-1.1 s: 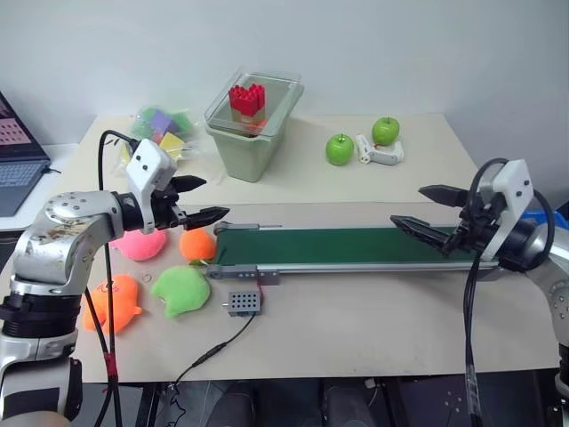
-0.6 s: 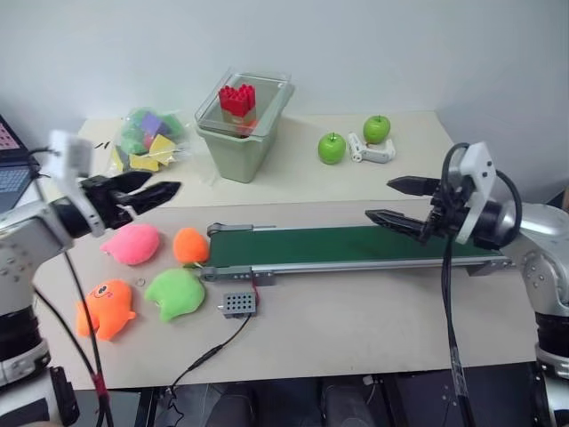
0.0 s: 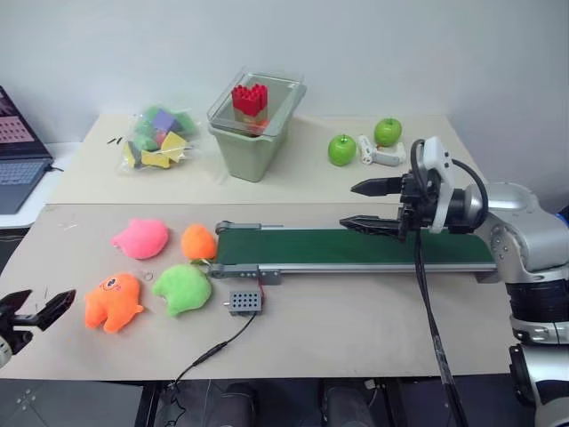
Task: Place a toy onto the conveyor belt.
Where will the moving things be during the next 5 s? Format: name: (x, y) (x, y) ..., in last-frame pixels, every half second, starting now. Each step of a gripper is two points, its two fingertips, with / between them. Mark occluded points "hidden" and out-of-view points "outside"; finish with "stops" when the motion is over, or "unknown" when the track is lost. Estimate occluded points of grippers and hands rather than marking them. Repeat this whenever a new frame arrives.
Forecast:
orange one-eyed plush toy: (114, 301) (114, 301) (121, 299) (122, 271) (196, 194) (234, 208) (253, 220) (272, 231) (319, 231) (371, 232) (421, 232)
left gripper: (76, 291)/(32, 290) (109, 299)/(71, 293) (128, 299)/(108, 292) (121, 271)/(109, 270) (194, 195)/(181, 189) (224, 200)/(209, 189) (232, 203)/(213, 185) (240, 206)/(217, 181) (232, 205)/(211, 174) (232, 225)/(214, 190) (236, 214)/(215, 179)
right gripper: (339, 222)/(350, 189) (342, 222)/(353, 184) (352, 217)/(365, 179) (355, 219)/(369, 180) (364, 215)/(383, 179) (371, 220)/(394, 184) (379, 220)/(405, 184) (388, 221)/(416, 184) (385, 220)/(410, 183) (385, 212)/(409, 175) (385, 208)/(408, 171)

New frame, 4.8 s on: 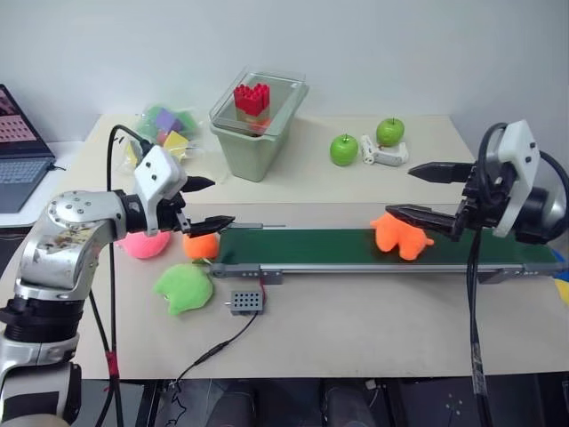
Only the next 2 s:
orange one-eyed plush toy: (401, 232) (452, 232) (489, 239) (527, 245) (565, 270)
left gripper: (236, 218)/(215, 182) (236, 208)/(215, 173) (242, 189)/(220, 154) (248, 170)/(224, 135) (253, 155)/(229, 121)
right gripper: (385, 208)/(408, 172) (385, 207)/(408, 170) (386, 203)/(409, 166) (386, 200)/(411, 162) (387, 197)/(412, 158)

